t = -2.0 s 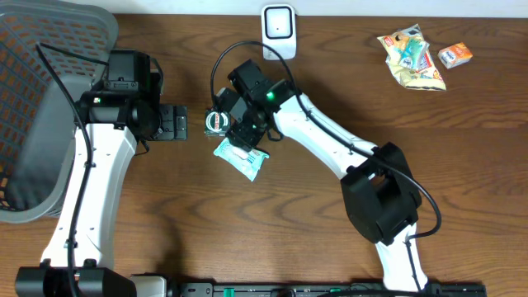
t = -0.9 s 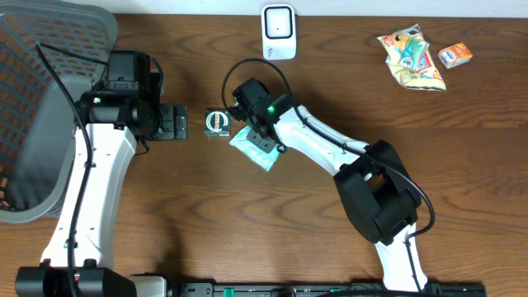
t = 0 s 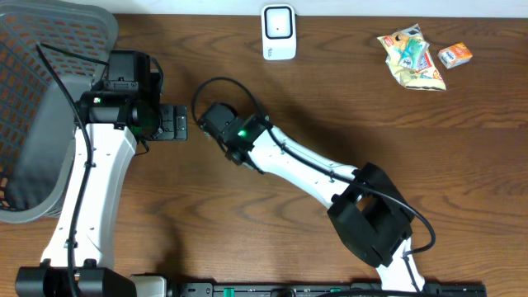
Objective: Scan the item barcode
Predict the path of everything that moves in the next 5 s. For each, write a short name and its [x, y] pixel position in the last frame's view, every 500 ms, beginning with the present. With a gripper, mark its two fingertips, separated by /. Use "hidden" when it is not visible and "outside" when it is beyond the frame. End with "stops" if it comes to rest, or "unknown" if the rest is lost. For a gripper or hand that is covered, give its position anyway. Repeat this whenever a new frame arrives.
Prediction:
light teal packet: hidden hidden hidden [272, 117] [268, 134] [263, 153] [263, 153] [263, 153] [263, 153] [268, 146] [281, 134]
robot's right gripper: [251, 149]/[264, 127] [257, 154]/[271, 133] [272, 141]/[276, 137] [262, 123]/[265, 122] [272, 135]/[275, 136] [302, 128]/[308, 132] [263, 134]/[274, 125] [251, 151]/[263, 140] [252, 163]/[265, 150] [267, 149]/[267, 149] [276, 129]/[277, 129]

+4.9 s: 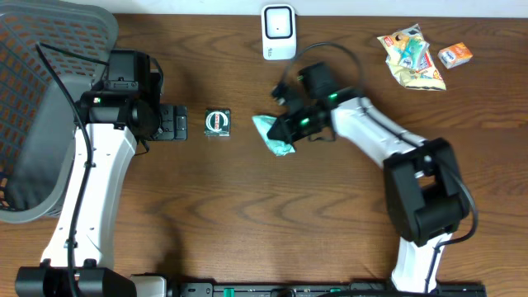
light teal packet: [275, 134] [298, 134] [320, 133] [329, 131] [327, 132] [311, 130] stops
robot's right gripper: [270, 134]/[271, 134] [299, 135]/[299, 136] [330, 126]/[338, 130] [345, 119]/[360, 122] [329, 127]/[339, 129] [315, 115]/[315, 115] [315, 124]/[328, 126] [310, 139]/[335, 146] [312, 120]/[329, 126] [329, 116]/[335, 119] [333, 144]/[333, 144]

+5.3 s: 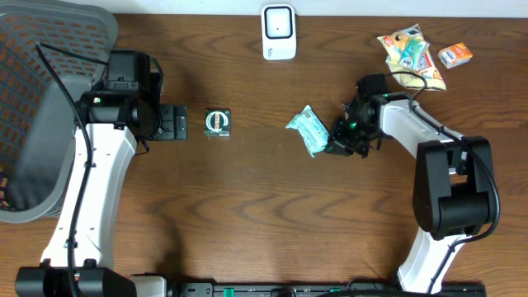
light teal packet: [311, 130] [302, 126] [295, 126] [295, 126] [293, 107] [291, 89] [288, 68] [290, 55] [293, 63] [296, 67] [306, 81]
robot's right gripper: [327, 150]/[327, 150] [325, 126]/[330, 128] [320, 113]/[341, 119] [293, 123]/[316, 122] [301, 129]/[301, 129] [301, 90]/[301, 90] [302, 71]/[302, 71] [305, 61]/[305, 61] [306, 65]/[306, 65] [311, 72]/[311, 72] [314, 80]/[314, 80]

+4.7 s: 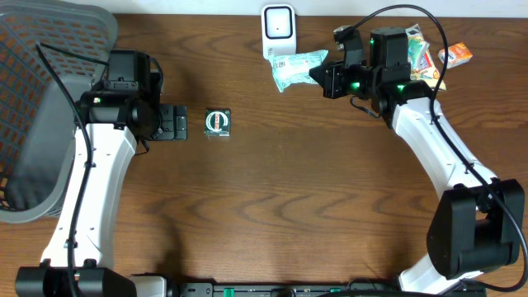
light teal packet: [296, 68] [312, 90] [320, 106] [309, 119] [307, 120] [301, 111] [290, 82] [284, 53] [280, 24] [284, 18] [296, 17]
robot's right gripper: [312, 72]/[312, 72] [325, 93]/[325, 93] [340, 108]/[340, 108] [283, 129]/[302, 117] [305, 103]/[329, 102] [303, 119]/[313, 120] [297, 91]/[297, 91] [270, 35]/[270, 35] [280, 7]/[280, 7] [284, 23]/[284, 23] [291, 18]/[291, 18]

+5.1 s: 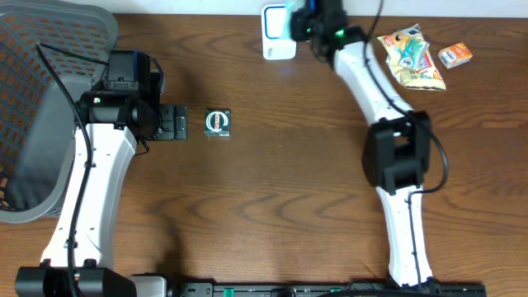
light teal packet: [299, 17] [387, 35] [395, 68] [368, 76] stops
robot's right gripper: [306, 13]/[306, 13] [419, 27]/[419, 27] [409, 44]/[437, 50] [352, 36]/[381, 41] [248, 72]/[276, 67] [208, 119]/[237, 107] [199, 122]/[230, 113] [205, 127]/[232, 120] [222, 123]/[248, 117] [268, 105]/[294, 102] [255, 70]/[283, 71]

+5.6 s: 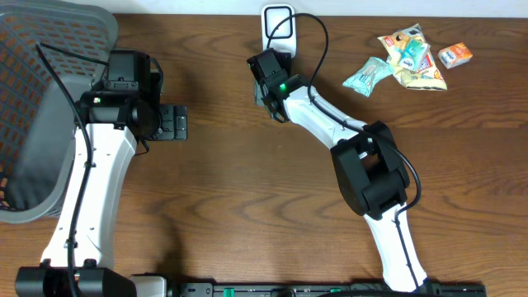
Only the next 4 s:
robot's right gripper: [264, 88]/[289, 88] [280, 115]/[305, 112] [281, 120]/[312, 113] [285, 127]/[318, 126] [281, 126]/[312, 127] [280, 117]/[306, 116] [281, 127]/[306, 128] [266, 113]/[269, 113] [264, 122]/[264, 122]

